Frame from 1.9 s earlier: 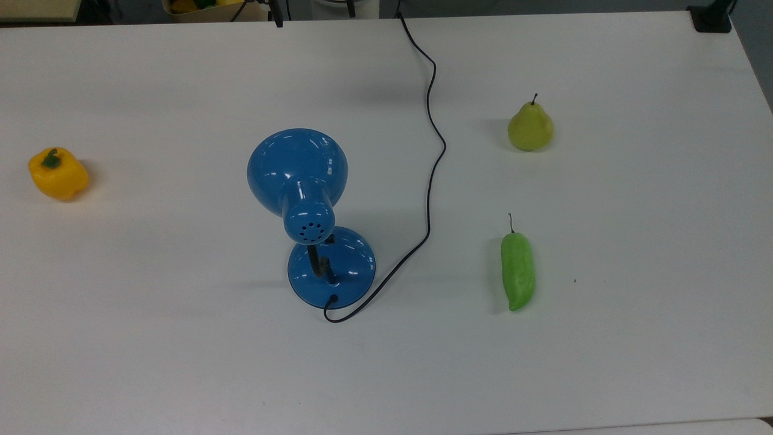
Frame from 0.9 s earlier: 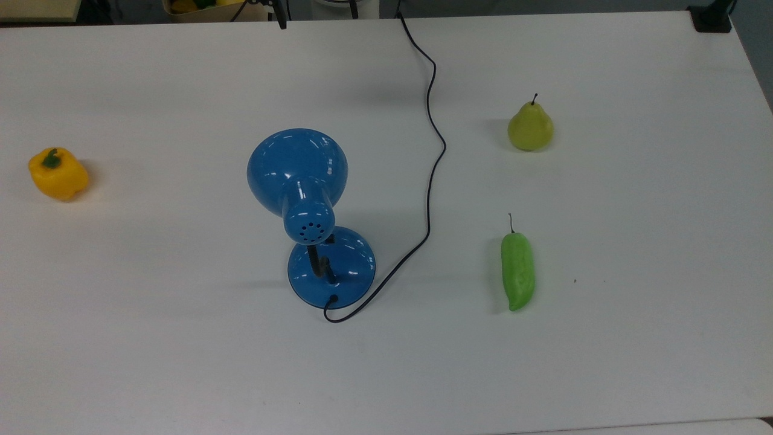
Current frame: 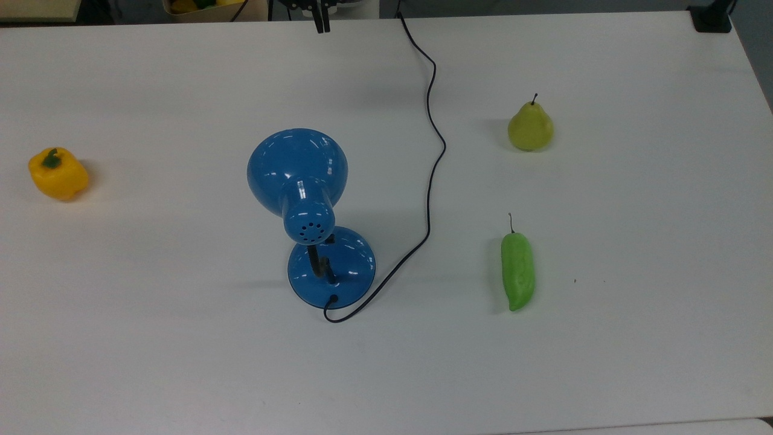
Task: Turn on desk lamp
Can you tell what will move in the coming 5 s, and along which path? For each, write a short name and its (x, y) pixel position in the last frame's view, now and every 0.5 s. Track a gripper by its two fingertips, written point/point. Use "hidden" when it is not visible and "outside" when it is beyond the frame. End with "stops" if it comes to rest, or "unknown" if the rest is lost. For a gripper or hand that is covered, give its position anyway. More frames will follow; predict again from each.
black robot gripper: (320, 31)/(327, 30) (330, 36)/(336, 35) (349, 74)/(354, 73) (362, 125)/(367, 124) (359, 172)/(364, 171) (358, 207)/(362, 207) (358, 223)/(362, 223) (353, 229)/(357, 229) (344, 231)/(349, 231) (338, 235)/(343, 235) (333, 241)/(338, 241)

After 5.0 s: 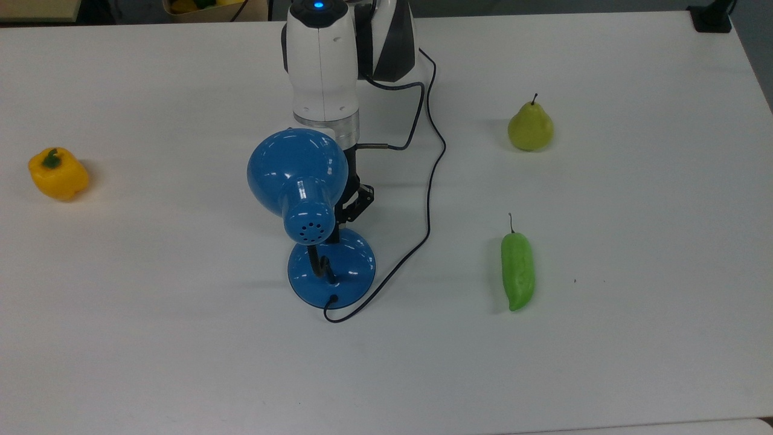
black robot gripper: (332, 242)/(337, 242) (332, 243)/(337, 243) (330, 243)/(335, 243) (326, 243)/(331, 243) (326, 243)/(331, 243) (327, 243)/(332, 243) (327, 245)/(332, 245) (327, 246)/(331, 246) (323, 237)/(328, 237) (324, 210)/(329, 210) (312, 132)/(349, 132)

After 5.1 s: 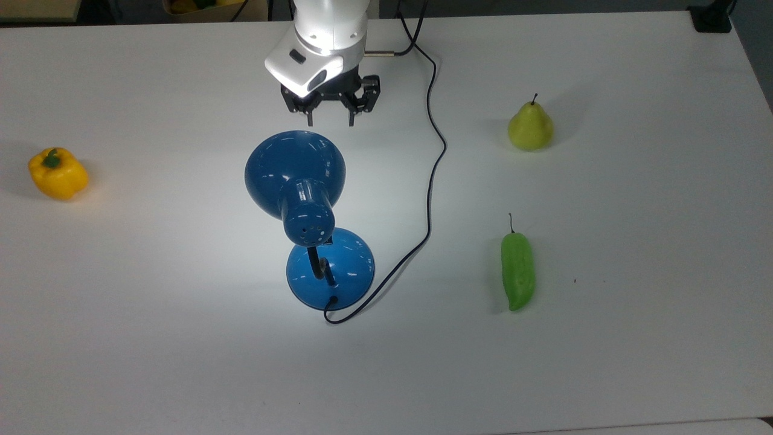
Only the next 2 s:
black robot gripper: (310, 124)/(351, 124) (296, 51)/(362, 56) outside outside (248, 23)/(323, 24)

